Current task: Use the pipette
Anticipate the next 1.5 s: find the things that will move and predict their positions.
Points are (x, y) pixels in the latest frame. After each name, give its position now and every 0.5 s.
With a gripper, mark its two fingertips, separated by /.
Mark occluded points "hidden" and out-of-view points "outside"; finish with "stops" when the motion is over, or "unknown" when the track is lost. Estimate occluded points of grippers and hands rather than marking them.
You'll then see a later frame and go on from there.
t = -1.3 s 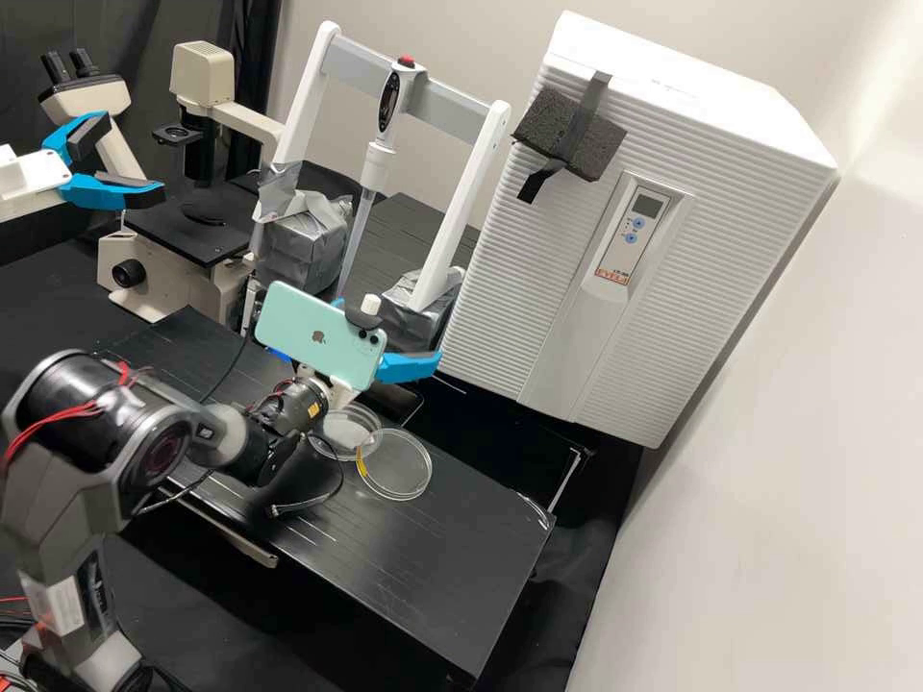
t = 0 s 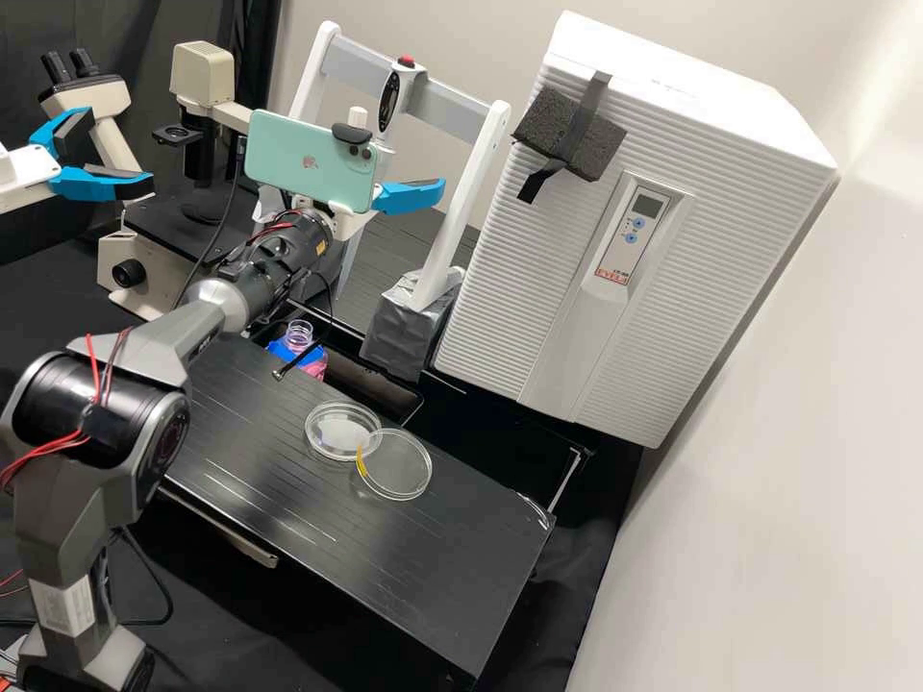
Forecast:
robot's right gripper: (437, 183)/(335, 144) (414, 156)/(381, 144) stops

